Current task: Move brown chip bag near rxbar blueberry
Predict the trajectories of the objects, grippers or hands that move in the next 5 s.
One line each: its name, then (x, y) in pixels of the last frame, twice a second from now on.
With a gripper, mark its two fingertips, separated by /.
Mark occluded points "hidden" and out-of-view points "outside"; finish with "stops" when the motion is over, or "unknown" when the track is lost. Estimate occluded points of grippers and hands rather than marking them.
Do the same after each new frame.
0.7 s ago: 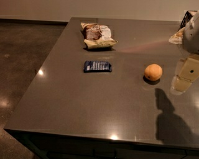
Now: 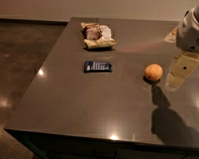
brown chip bag: (98, 36) (98, 36) (98, 36) (98, 36) (98, 36) (98, 36) (98, 36) (99, 35) (98, 36) (98, 37) (100, 41)
robot gripper: (169, 89)/(166, 39) (153, 75)/(159, 34) (135, 60)/(150, 29) (121, 52)/(137, 28) (112, 49)/(129, 27) (105, 49)/(121, 29) (101, 48)/(115, 30) (100, 48)/(112, 31) (100, 46)/(108, 34) (102, 44)/(106, 37) (105, 43)/(108, 38)

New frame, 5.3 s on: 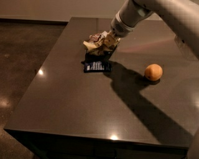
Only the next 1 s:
robot gripper: (106, 46)/(109, 40) (104, 47)/(109, 39) (101, 51)/(112, 35)

